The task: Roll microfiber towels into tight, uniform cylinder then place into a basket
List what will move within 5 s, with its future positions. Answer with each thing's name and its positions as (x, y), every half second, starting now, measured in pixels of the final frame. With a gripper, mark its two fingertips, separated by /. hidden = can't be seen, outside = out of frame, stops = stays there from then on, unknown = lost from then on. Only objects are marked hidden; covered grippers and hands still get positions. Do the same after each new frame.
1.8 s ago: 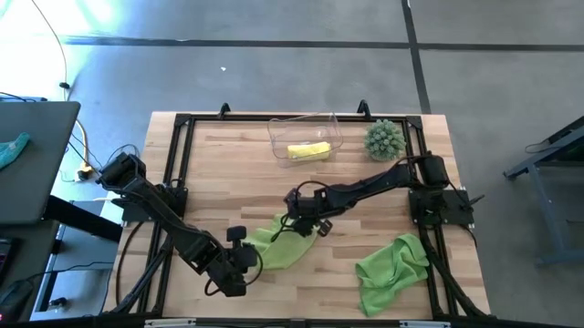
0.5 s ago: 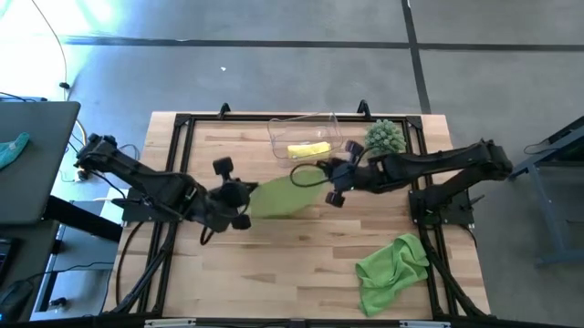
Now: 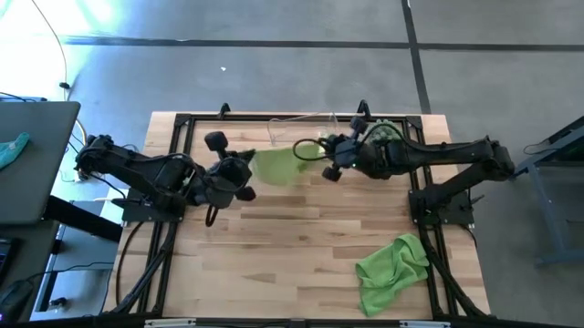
light green microfiber towel: (283, 165) (293, 184) (292, 187) (292, 186) (288, 177) (291, 199) (293, 221) (294, 229) (295, 233) stops
robot's left gripper: (254, 149)/(254, 149) (264, 171)/(264, 171) (265, 166)/(265, 166) (263, 164)/(263, 164) (256, 146)/(256, 146) (266, 217)/(266, 217) (270, 258)/(270, 258) (266, 267)/(266, 267) (265, 274)/(265, 274) stops
robot's right gripper: (326, 139)/(326, 139) (314, 174)/(314, 174) (315, 162)/(315, 162) (317, 163)/(317, 163) (322, 146)/(322, 146) (323, 215)/(323, 215) (328, 246)/(328, 246) (344, 275)/(342, 270) (338, 265)/(336, 259) (339, 278)/(334, 271) (335, 275)/(334, 273)

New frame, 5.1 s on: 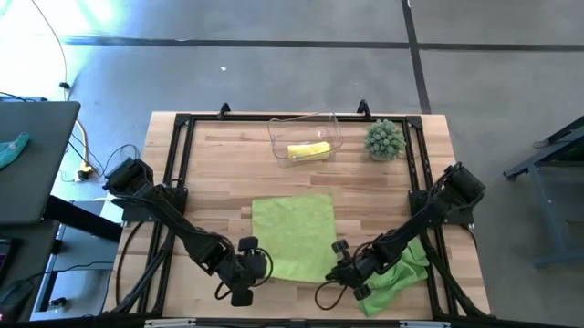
light green microfiber towel: (294, 238) (294, 238) (294, 227) (294, 221) (295, 219) (295, 219) (295, 219) (294, 219) (294, 220) (298, 221) (300, 220)
robot's left gripper: (264, 276)/(264, 276) (267, 269)/(267, 269) (267, 236)/(267, 236) (265, 211)/(265, 211) (266, 199)/(266, 199) (266, 200)/(266, 200) (265, 199)/(266, 202) (261, 202)/(264, 210) (260, 217)/(262, 224) (281, 244)/(281, 250) (278, 228)/(278, 232)
robot's right gripper: (335, 274)/(334, 274) (330, 266)/(329, 266) (326, 227)/(326, 227) (324, 204)/(324, 203) (325, 198)/(325, 198) (329, 203)/(331, 198) (326, 212)/(329, 206) (324, 226)/(326, 221) (325, 231)/(328, 225) (326, 200)/(328, 194) (314, 218)/(317, 212)

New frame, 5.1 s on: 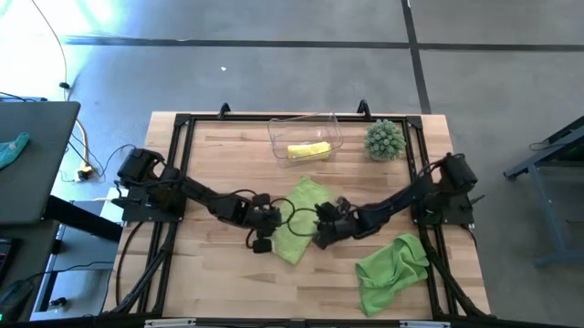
robot's left gripper: (276, 225)/(276, 230) (285, 247)/(285, 251) (287, 243)/(286, 248) (294, 251)/(288, 261) (303, 260)/(297, 269) (301, 260)/(298, 271) (300, 261)/(298, 272) (298, 257)/(295, 267) (296, 255)/(293, 265) (296, 261)/(295, 266) (294, 263)/(294, 263)
robot's right gripper: (313, 221)/(317, 216) (319, 213)/(321, 206) (330, 226)/(330, 219) (338, 250)/(333, 240) (340, 259)/(334, 248) (337, 259)/(333, 249) (336, 258)/(331, 248) (335, 257)/(331, 246) (331, 256)/(329, 249) (329, 256)/(328, 254) (324, 253)/(324, 253)

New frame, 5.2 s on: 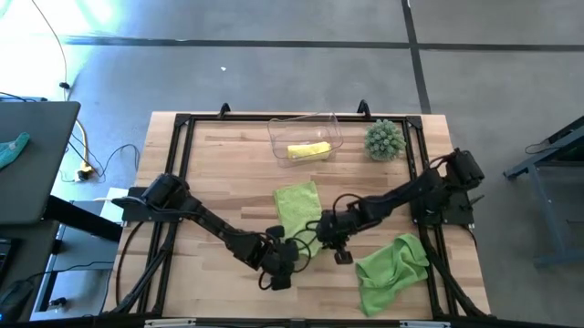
robot's left gripper: (292, 258)/(292, 258) (294, 257)/(294, 257) (293, 250)/(293, 250) (291, 248)/(291, 248) (290, 247)/(290, 247) (290, 247)/(290, 247) (290, 246)/(291, 248) (290, 246)/(291, 249) (291, 245)/(292, 248) (299, 243)/(299, 251) (294, 237)/(295, 244)
robot's right gripper: (322, 249)/(322, 249) (319, 249)/(319, 248) (318, 244)/(318, 244) (322, 239)/(321, 238) (326, 236)/(324, 229) (319, 238)/(317, 230) (324, 234)/(323, 226) (322, 237)/(321, 229) stops

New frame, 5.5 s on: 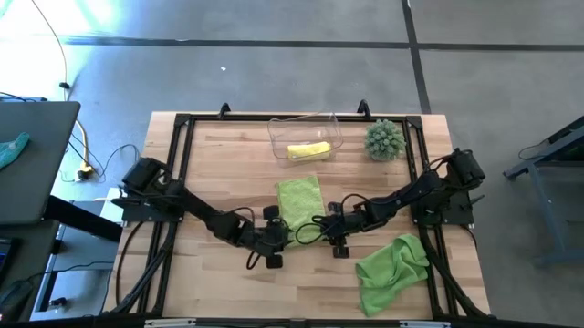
robot's left gripper: (294, 232)/(295, 239) (294, 243)/(294, 251) (292, 238)/(292, 247) (291, 238)/(292, 246) (291, 240)/(292, 248) (290, 247)/(291, 251) (291, 247)/(290, 255) (292, 236)/(291, 247) (292, 233)/(292, 238) stops
robot's right gripper: (322, 240)/(321, 233) (320, 238)/(320, 230) (322, 237)/(321, 229) (325, 243)/(322, 235) (324, 239)/(322, 229) (323, 234)/(323, 234) (323, 246)/(323, 246) (321, 233)/(321, 233) stops

